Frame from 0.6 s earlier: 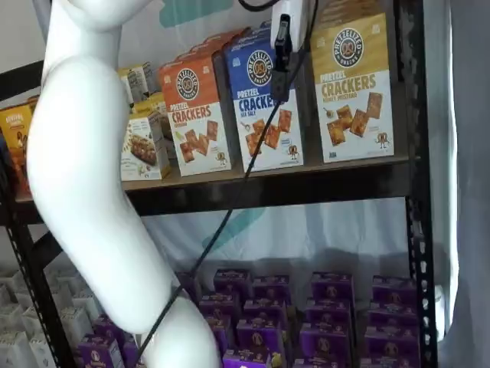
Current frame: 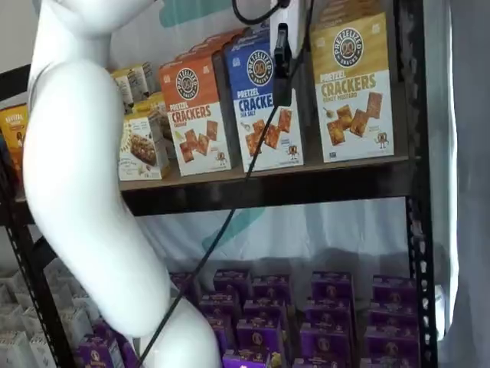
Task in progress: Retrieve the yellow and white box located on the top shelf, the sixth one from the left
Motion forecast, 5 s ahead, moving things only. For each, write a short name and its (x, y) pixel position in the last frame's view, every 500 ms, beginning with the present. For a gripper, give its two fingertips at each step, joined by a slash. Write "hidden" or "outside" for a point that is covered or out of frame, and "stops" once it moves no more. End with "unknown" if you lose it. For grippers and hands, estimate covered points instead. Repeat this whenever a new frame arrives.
gripper: (283, 102)/(291, 81) (281, 75)/(291, 50) (278, 51)/(290, 18) (295, 46)/(305, 9) (316, 45)/(322, 9) (322, 52)/(326, 20) (327, 58)/(330, 29) (328, 55)/(331, 30) (331, 56)/(333, 32) (331, 60)/(333, 35) (330, 58)/(331, 37)

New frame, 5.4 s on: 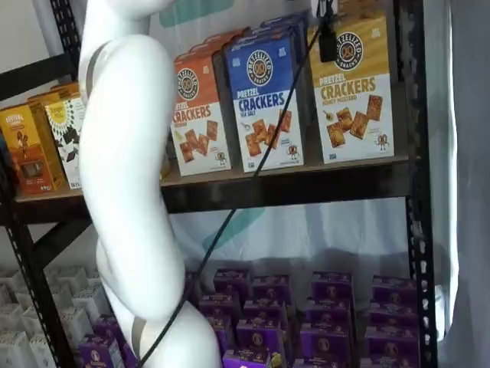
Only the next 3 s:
yellow and white pretzel crackers box: (352, 92) (349, 92) (345, 91) (325, 105) (305, 120) (273, 149) (255, 163)
gripper: (330, 57)/(331, 38) (327, 53)/(329, 34) (322, 49)/(325, 30) (309, 57)/(313, 38) (278, 78)/(285, 60) (247, 103)/(257, 86) (230, 115)/(241, 99)

